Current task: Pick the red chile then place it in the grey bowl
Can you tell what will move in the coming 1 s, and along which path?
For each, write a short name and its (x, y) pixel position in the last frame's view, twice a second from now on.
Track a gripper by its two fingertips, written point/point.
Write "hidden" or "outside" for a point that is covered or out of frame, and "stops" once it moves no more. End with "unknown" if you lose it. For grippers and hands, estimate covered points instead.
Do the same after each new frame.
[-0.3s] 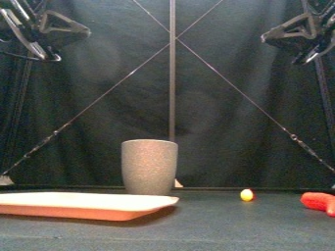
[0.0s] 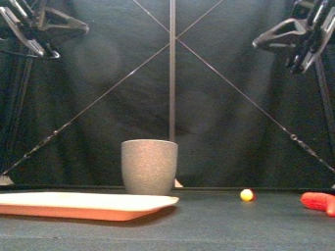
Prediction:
right gripper: (254, 43)/(255, 46) (291, 115)/(293, 116) (295, 146)/(323, 165)

